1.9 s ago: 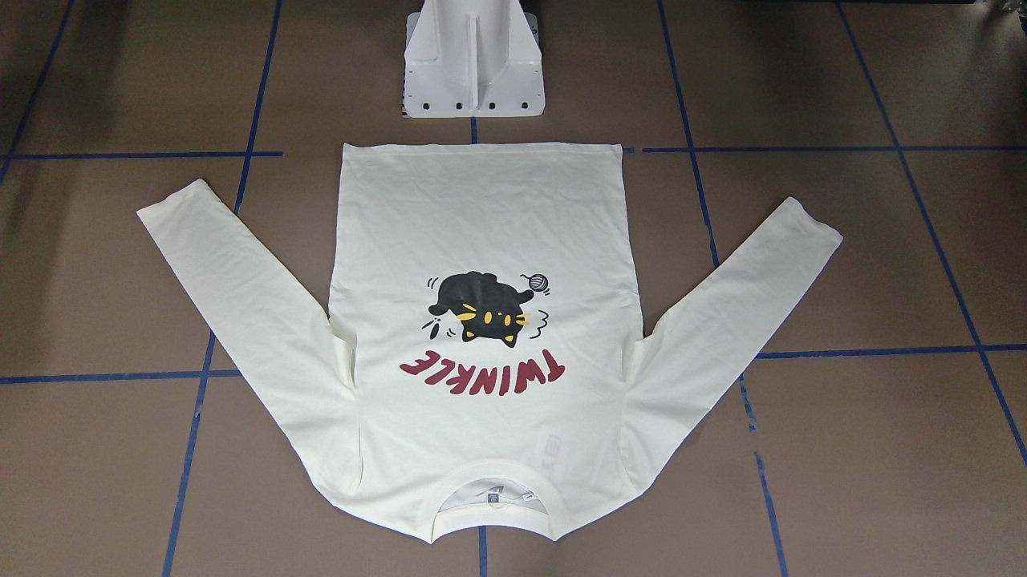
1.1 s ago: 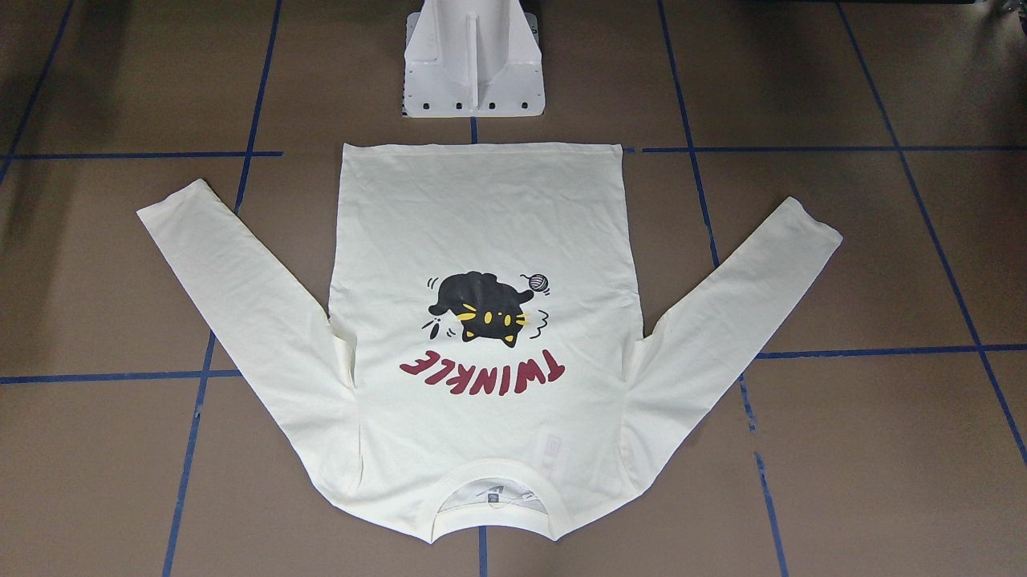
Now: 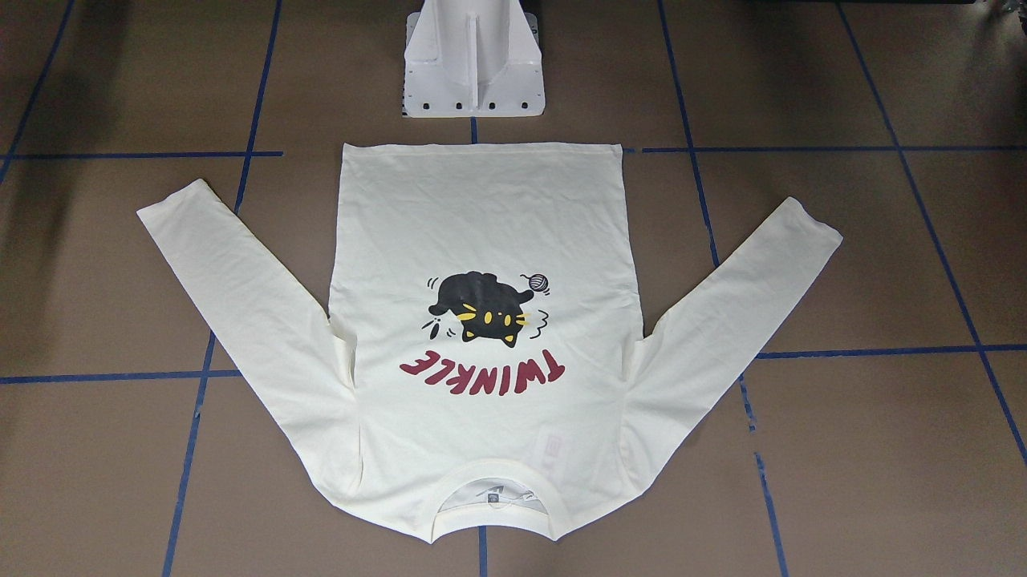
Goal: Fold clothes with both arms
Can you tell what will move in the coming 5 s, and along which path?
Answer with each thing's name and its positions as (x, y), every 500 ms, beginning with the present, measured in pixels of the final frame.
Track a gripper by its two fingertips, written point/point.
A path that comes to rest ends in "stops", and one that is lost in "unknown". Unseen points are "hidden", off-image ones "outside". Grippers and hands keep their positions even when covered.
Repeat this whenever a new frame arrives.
robot's right gripper: outside outside (129, 231)/(86, 235) (154, 217)/(121, 218) (151, 211)/(118, 212) (156, 214)/(125, 215) (158, 217)/(132, 217) (155, 218)/(153, 218) (161, 223)/(160, 223) (187, 265)/(187, 265) (244, 302)/(243, 302)

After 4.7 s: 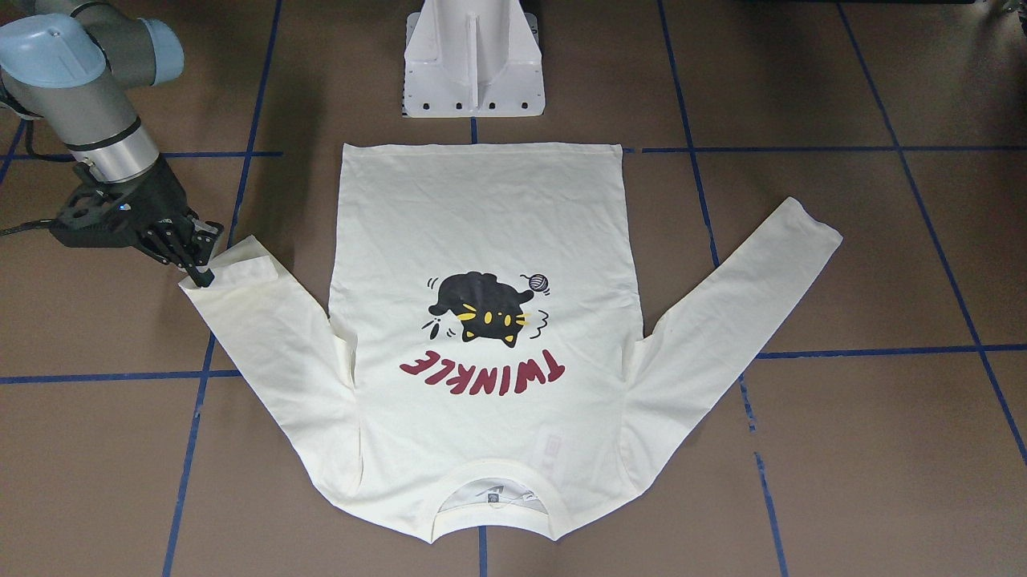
cream long-sleeve cat shirt: (493, 345) (500, 344) (507, 344) (514, 343) stops
robot's left gripper: outside outside outside outside outside outside outside outside (985, 247)/(920, 219) (912, 219)/(856, 193) (849, 218)/(799, 193)
robot's right gripper: (208, 283)/(207, 283) (278, 305)/(277, 305) (416, 325)/(415, 325) (545, 343)/(544, 343) (622, 328)/(621, 328) (652, 329)/(645, 329) (676, 332)/(616, 334) (616, 326)/(538, 326) (429, 328)/(349, 343) (254, 303)/(172, 331) (211, 289)/(129, 317)

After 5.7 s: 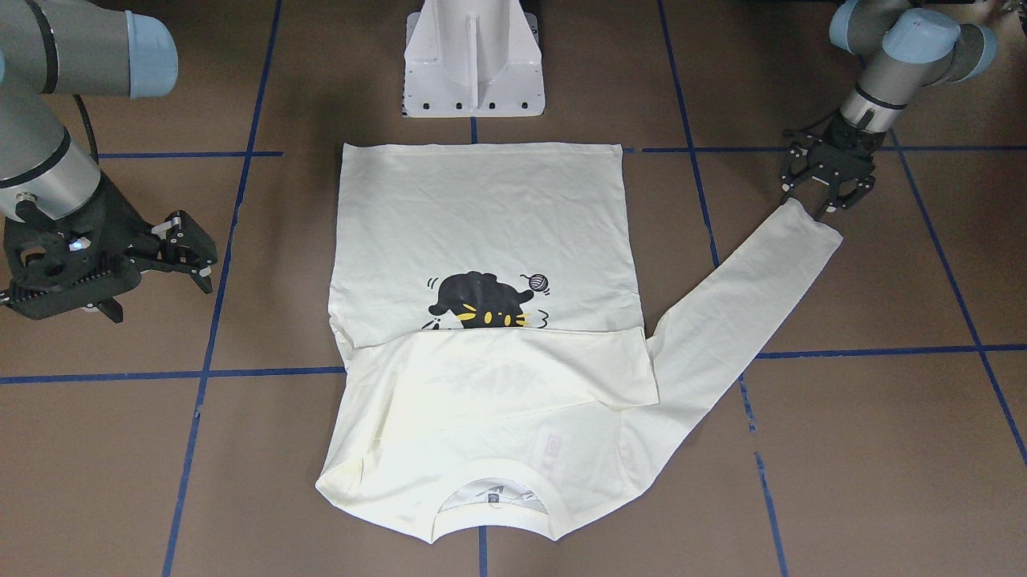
cream long-sleeve cat shirt: (520, 341) (520, 341) (517, 342) (511, 343) (505, 343) (498, 342) (492, 341) stops
robot's left gripper: (819, 220)/(781, 201) (797, 215)/(796, 214) (821, 257)/(820, 257) (803, 328)/(801, 328) (709, 360)/(708, 360) (527, 363)/(526, 363) (436, 340)/(435, 340) (413, 344)/(412, 344) (390, 339)/(385, 337) (402, 337)/(355, 318) (504, 350)/(440, 320)
robot's right gripper: (208, 288)/(127, 315) (209, 288)/(127, 315) (204, 289)/(123, 315) (201, 290)/(119, 316) (196, 292)/(113, 318) (193, 293)/(110, 318) (192, 293)/(109, 318) (192, 293)/(109, 318) (193, 293)/(110, 318) (198, 292)/(116, 318) (267, 291)/(192, 316)

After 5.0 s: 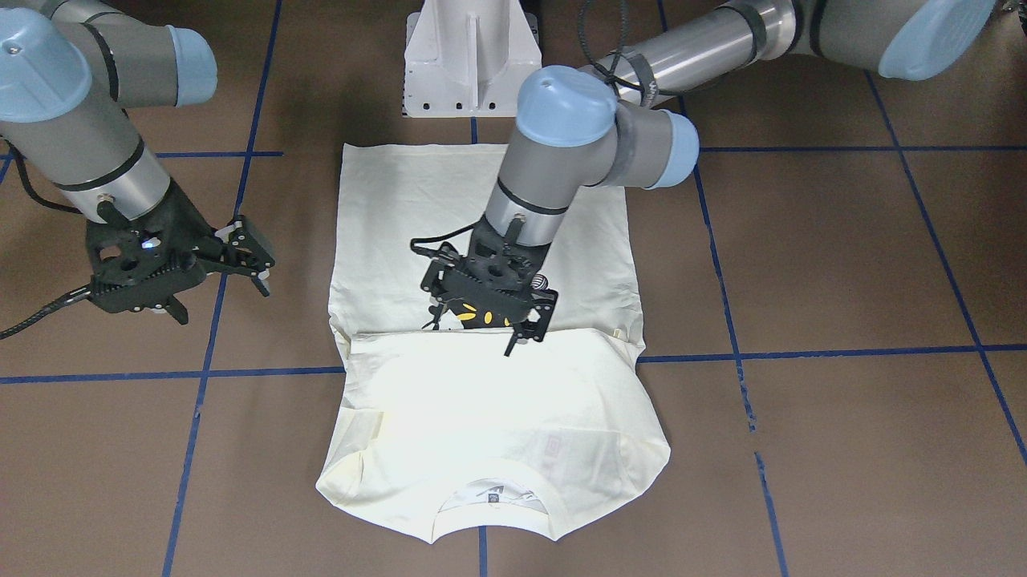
robot's left gripper: (499, 350)/(435, 321) (620, 303)/(558, 276) (638, 206)/(586, 192) (613, 173)/(582, 171) (622, 160)/(593, 160) (623, 153)/(598, 153) (623, 154)/(602, 154) (621, 152)/(602, 152) (611, 152)/(610, 152) (605, 148)/(605, 148) (595, 141)/(594, 141)
robot's right gripper: (263, 291)/(189, 317) (334, 245)/(267, 257) (366, 153)/(310, 159) (376, 131)/(331, 132) (367, 134)/(325, 132) (369, 132)/(326, 130) (370, 131)/(327, 129) (371, 130)/(328, 128) (373, 129)/(329, 127) (373, 130)/(335, 126) (357, 140)/(327, 134)

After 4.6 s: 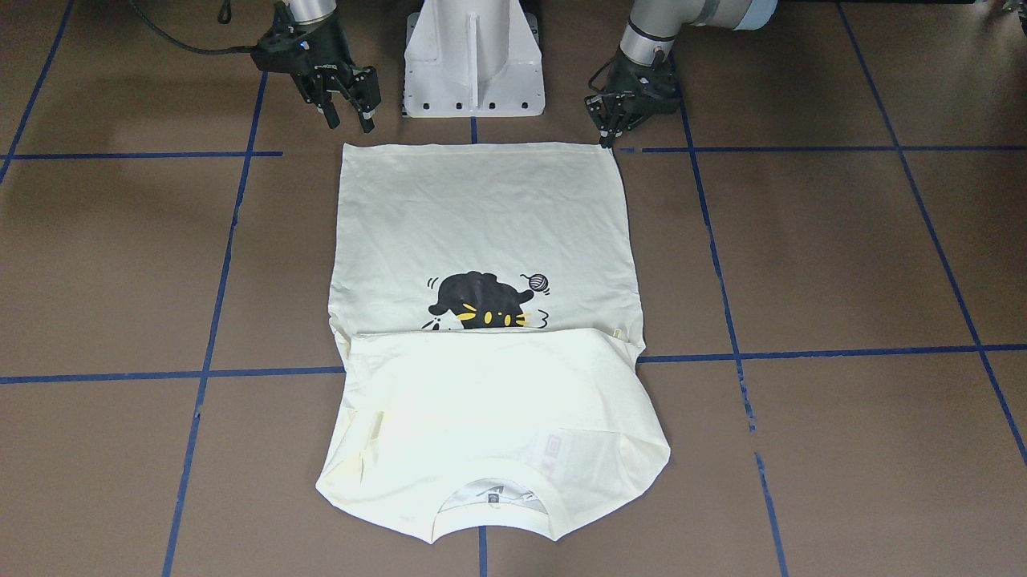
cream long-sleeve cat shirt: (488, 340) (488, 340) (488, 340) (488, 340) (488, 339) (488, 338) (488, 337) (489, 331) (493, 300) (498, 268) (503, 262)
robot's left gripper: (604, 147)/(603, 147) (594, 140)/(594, 140) (592, 138)/(591, 138) (592, 138)/(591, 138) (591, 138)/(591, 138) (591, 137)/(591, 137) (591, 137)/(591, 137) (587, 115)/(587, 115) (592, 19)/(592, 19) (615, 36)/(615, 36) (660, 105)/(660, 105)
robot's right gripper: (371, 131)/(335, 126) (357, 140)/(327, 134) (358, 145)/(332, 140) (356, 146)/(335, 142) (356, 147)/(335, 143) (355, 150)/(337, 146) (346, 149)/(346, 149) (349, 136)/(349, 136) (331, 65)/(330, 65) (334, 52)/(334, 52) (318, 124)/(318, 124)

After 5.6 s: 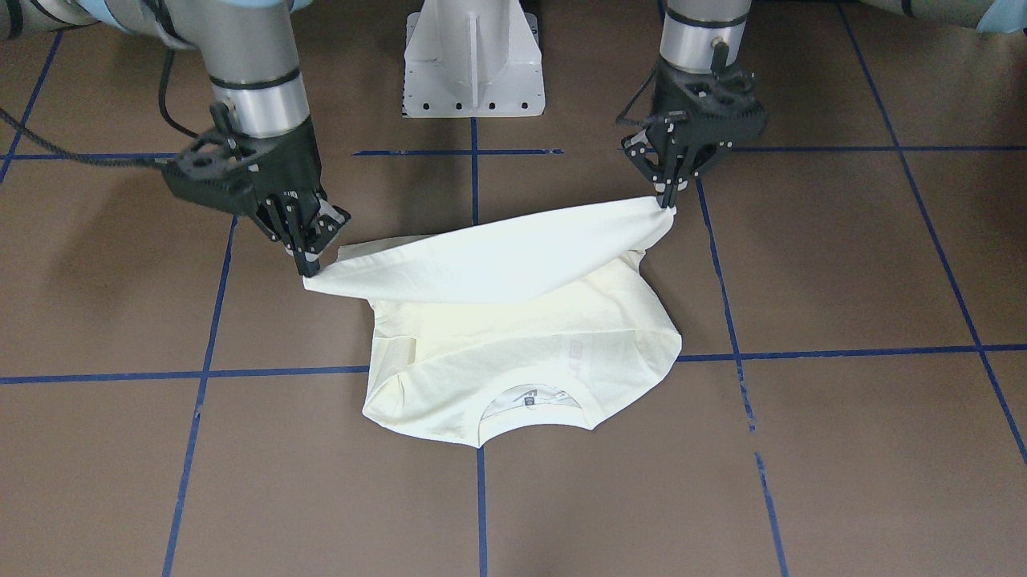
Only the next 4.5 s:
robot's left gripper: (665, 204)/(664, 204) (675, 308)/(674, 308) (685, 351)/(685, 351) (693, 350)/(662, 349) (714, 288)/(651, 281) (689, 248)/(649, 244) (664, 234)/(638, 233) (649, 227)/(627, 226) (639, 226)/(630, 226) (637, 225)/(637, 225)
robot's right gripper: (312, 271)/(312, 271) (347, 377)/(347, 377) (353, 398)/(353, 398) (375, 400)/(347, 393) (386, 388)/(320, 381) stops

